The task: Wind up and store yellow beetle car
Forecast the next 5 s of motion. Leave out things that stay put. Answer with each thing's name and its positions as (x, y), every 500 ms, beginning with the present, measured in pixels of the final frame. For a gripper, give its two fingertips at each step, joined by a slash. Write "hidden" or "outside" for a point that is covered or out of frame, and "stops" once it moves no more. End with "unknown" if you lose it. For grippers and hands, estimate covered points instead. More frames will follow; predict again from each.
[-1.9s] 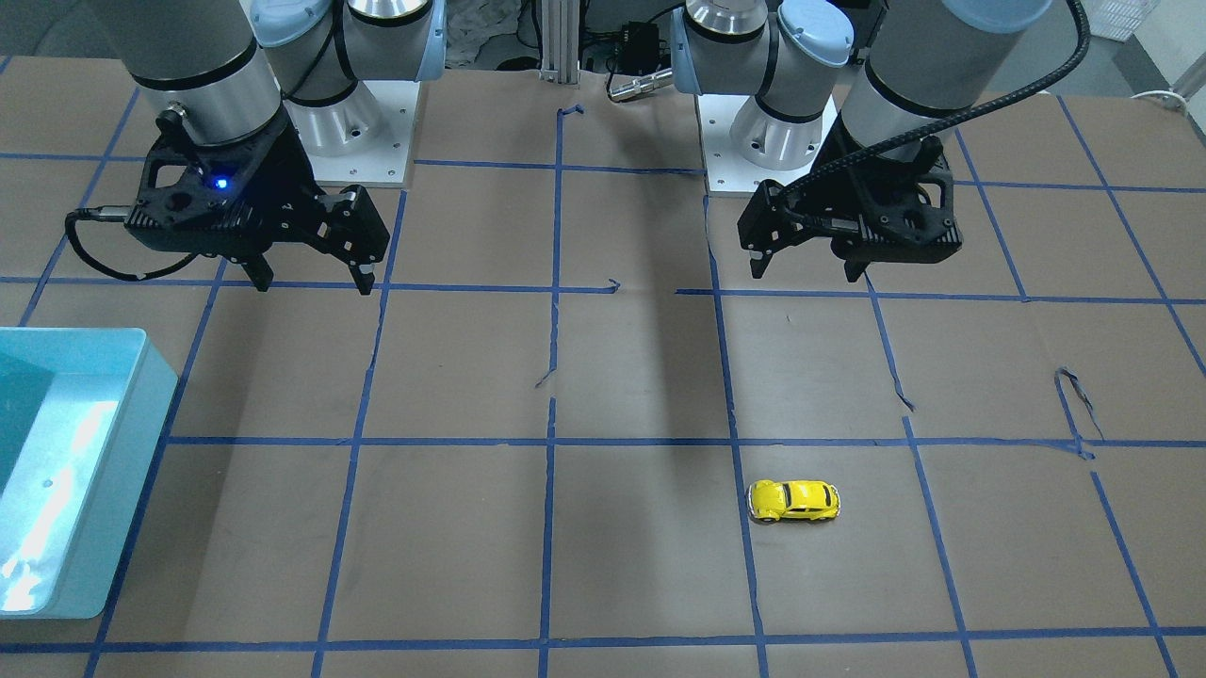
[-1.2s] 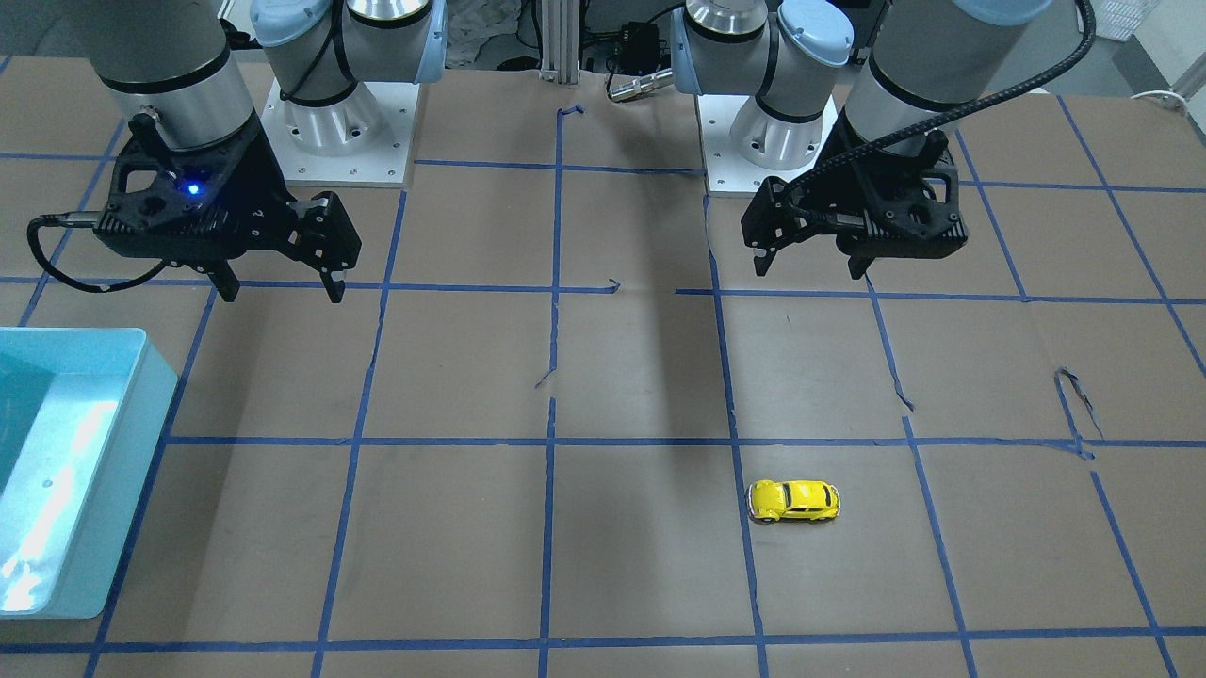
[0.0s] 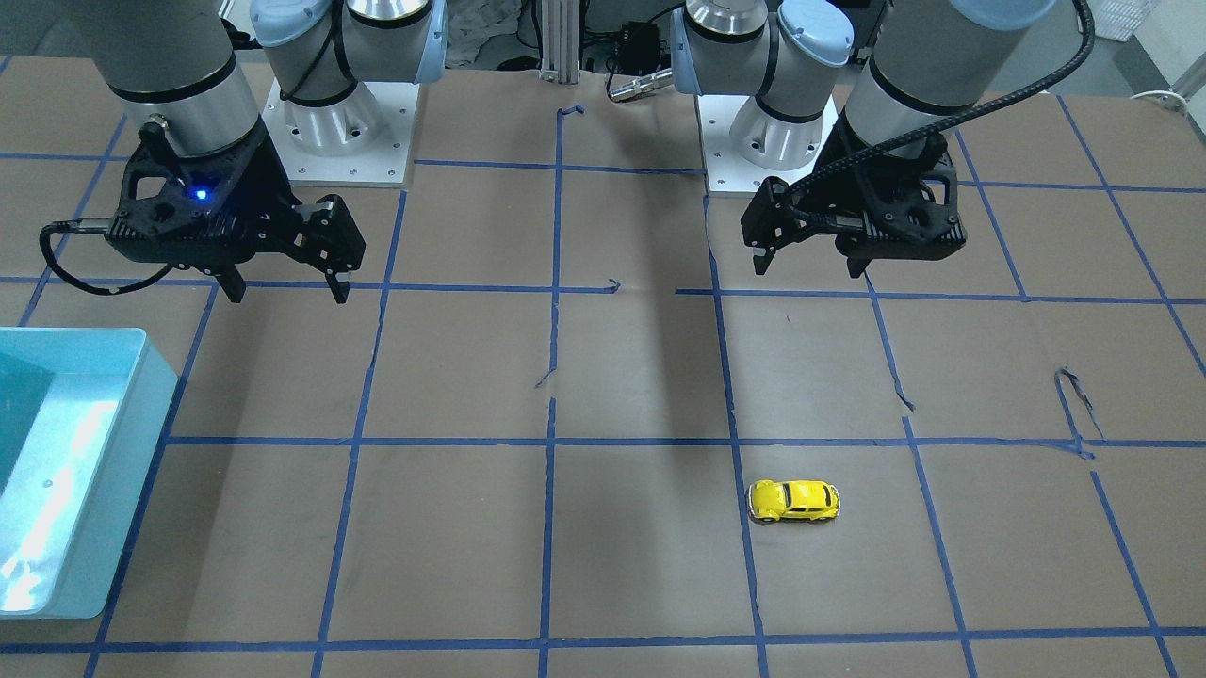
yellow beetle toy car: (793, 501) (793, 501) (793, 501) (793, 501) (793, 501) (793, 501) (793, 501) (793, 501) (793, 500) (793, 497) (747, 496)
robot's left gripper: (846, 270)/(761, 267) (848, 270)/(764, 268) (854, 271)/(769, 270) (855, 310)/(772, 311) (855, 361)/(797, 398) (835, 387)/(817, 450) (819, 424)/(818, 492) (806, 451)/(807, 518) (803, 464)/(803, 514) (803, 480)/(803, 510) (756, 480)/(758, 510)

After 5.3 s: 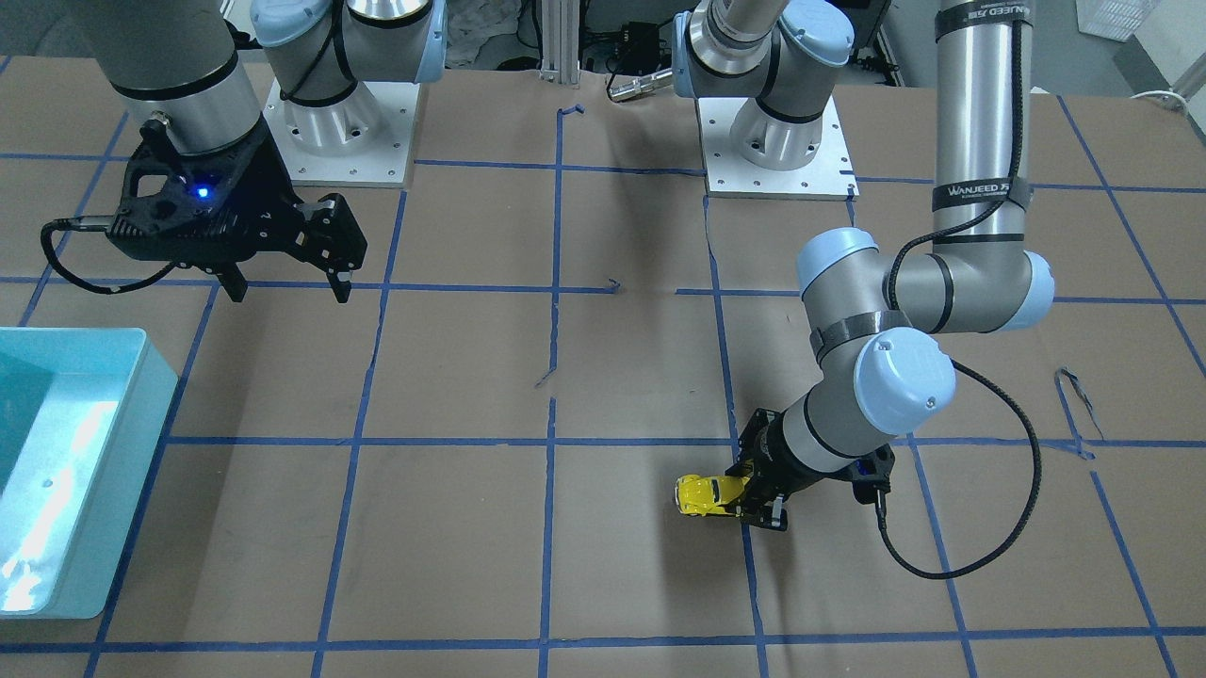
yellow beetle toy car: (720, 495) (720, 495) (751, 500) (771, 503) (739, 497) (706, 491) (643, 483) (450, 466) (359, 456) (267, 447) (230, 443)
robot's left gripper: (732, 477)/(733, 507) (731, 479)/(729, 508) (755, 484)/(753, 513) (798, 488)/(797, 517) (853, 484)/(853, 512) (890, 481)/(895, 530) (893, 467)/(897, 535) (944, 408)/(904, 463) (950, 324)/(874, 365) (948, 283)/(856, 305) (898, 260)/(810, 271)
robot's right gripper: (342, 296)/(246, 295) (342, 296)/(247, 295) (342, 296)/(246, 295) (342, 296)/(246, 295) (342, 295)/(246, 294) (342, 295)/(246, 294) (342, 295)/(247, 294) (343, 295)/(247, 294) (340, 298)/(244, 298) (335, 318)/(243, 309) (323, 394)/(259, 352)

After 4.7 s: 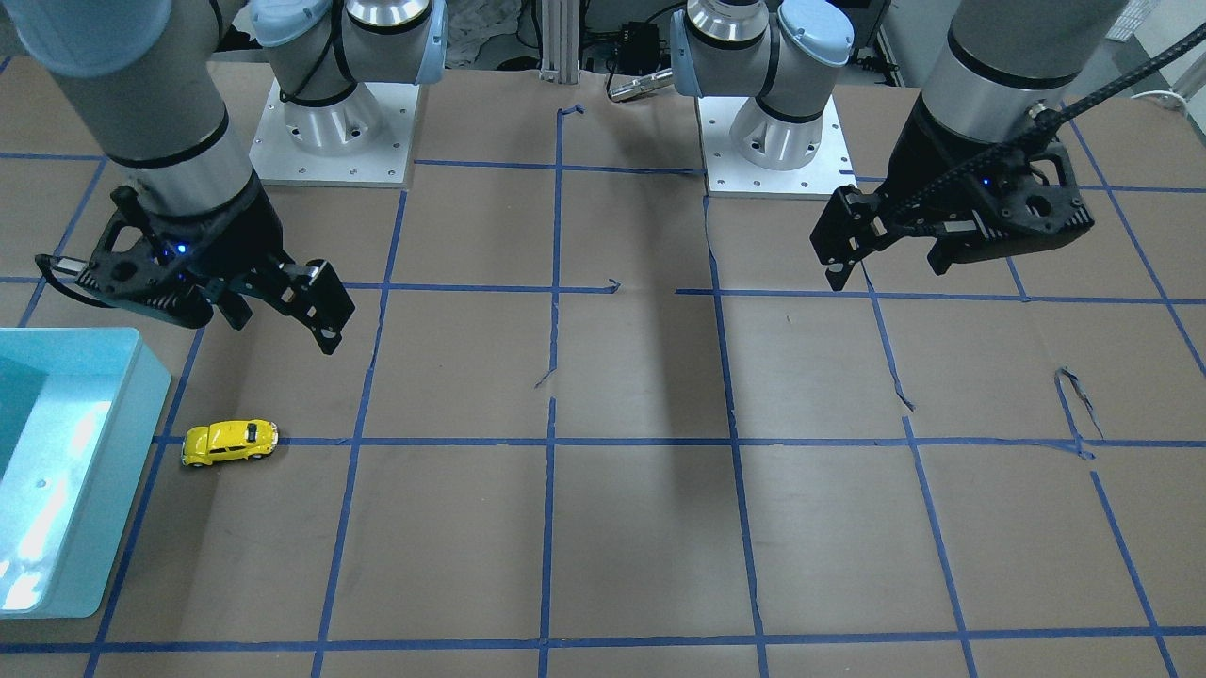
yellow beetle toy car: (230, 443) (230, 443) (230, 443) (230, 443) (230, 443) (230, 443) (231, 440) (232, 437) (215, 429) (193, 419) (103, 424)
robot's left gripper: (928, 268)/(836, 282) (890, 262)/(803, 272) (879, 255)/(793, 262) (875, 246)/(790, 253) stops
robot's right gripper: (330, 343)/(247, 321) (297, 437)/(251, 383) (256, 473)/(259, 401) (214, 452)/(230, 382) (214, 449)/(227, 381) (209, 470)/(222, 402) (224, 466)/(235, 402) (234, 456)/(240, 410) (223, 454)/(227, 422) (182, 440)/(187, 405) (71, 445)/(78, 408)

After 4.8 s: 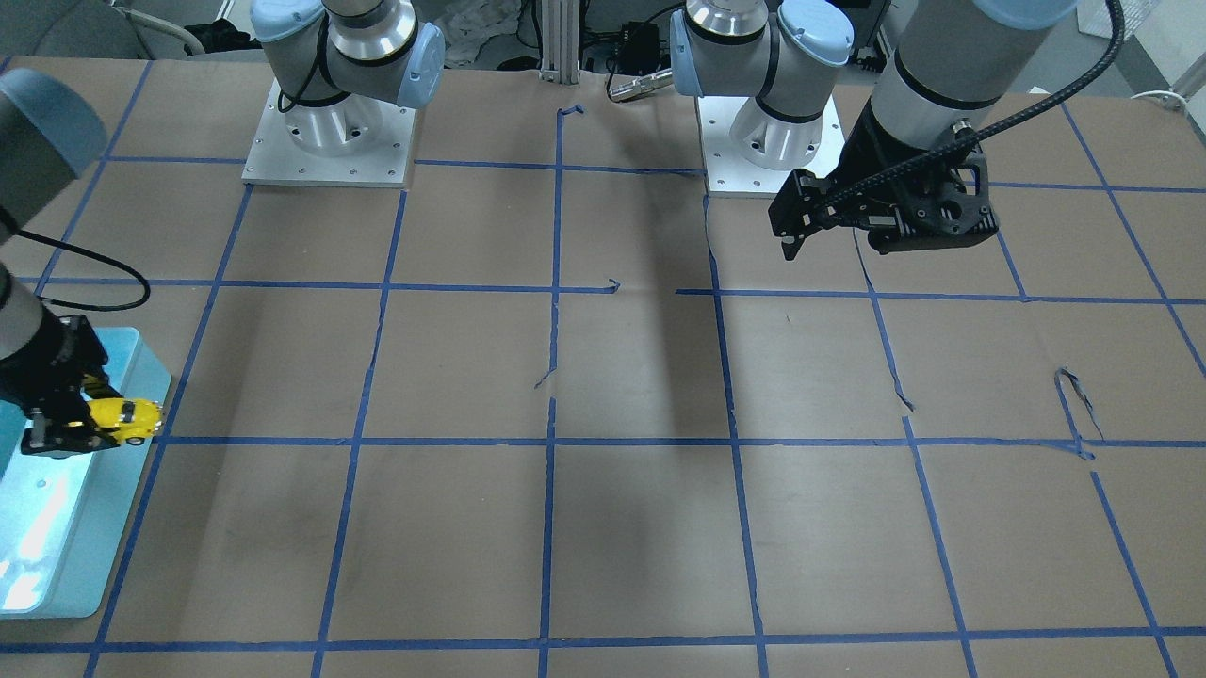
yellow beetle toy car: (115, 420) (76, 433) (38, 446) (22, 452) (29, 453) stops
robot's right gripper: (115, 443)/(121, 406) (19, 454)/(28, 417) (4, 473)/(14, 438) (9, 472)/(20, 437) outside/(2, 425) outside/(6, 381) (202, 383)/(180, 313) (339, 344)/(272, 301) (353, 293)/(260, 284) (332, 276)/(230, 279) (299, 268)/(195, 272)

